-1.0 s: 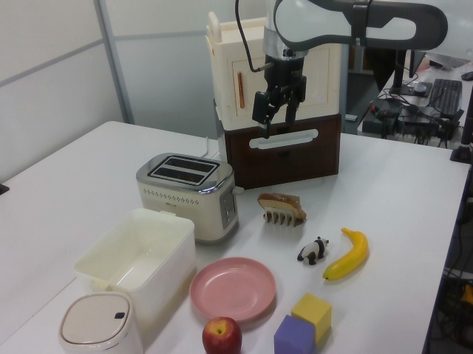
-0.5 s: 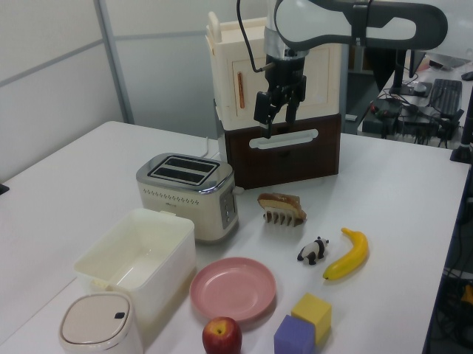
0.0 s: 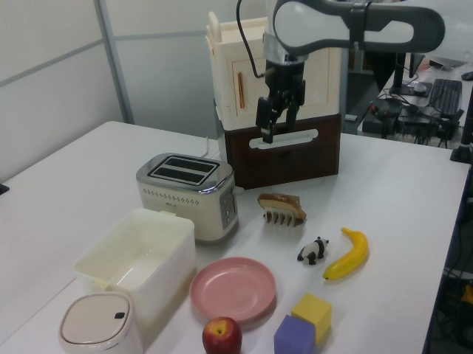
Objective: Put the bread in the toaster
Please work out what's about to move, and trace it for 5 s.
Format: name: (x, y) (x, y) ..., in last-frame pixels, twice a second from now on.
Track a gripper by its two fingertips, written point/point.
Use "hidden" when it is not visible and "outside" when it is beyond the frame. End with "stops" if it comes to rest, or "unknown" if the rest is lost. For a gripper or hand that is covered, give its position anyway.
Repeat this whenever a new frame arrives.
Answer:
slice of bread: (282, 209) (282, 209) (282, 209) (282, 209) (282, 209) (282, 208) (281, 203) (273, 176) (264, 151) (226, 139) (194, 141)
gripper: (290, 127)/(269, 142) (287, 146)/(269, 162) (279, 172)/(263, 191) (285, 176)/(270, 197) (292, 182)/(278, 203) (292, 190)/(280, 209) (288, 200)/(286, 203) (282, 180)/(280, 183) (274, 141)/(271, 144) (234, 132)/(231, 135) (204, 142)/(201, 144)

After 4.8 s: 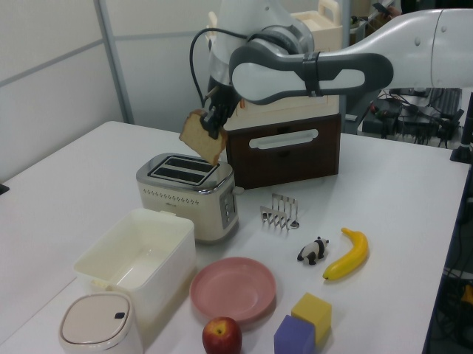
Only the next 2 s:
slice of bread: (203, 136) (181, 148) (182, 160) (179, 168) (176, 176)
gripper: (215, 134)/(212, 137) (195, 146)/(192, 149) (196, 158)/(194, 161) (200, 162)/(193, 170) (207, 150)/(189, 171)

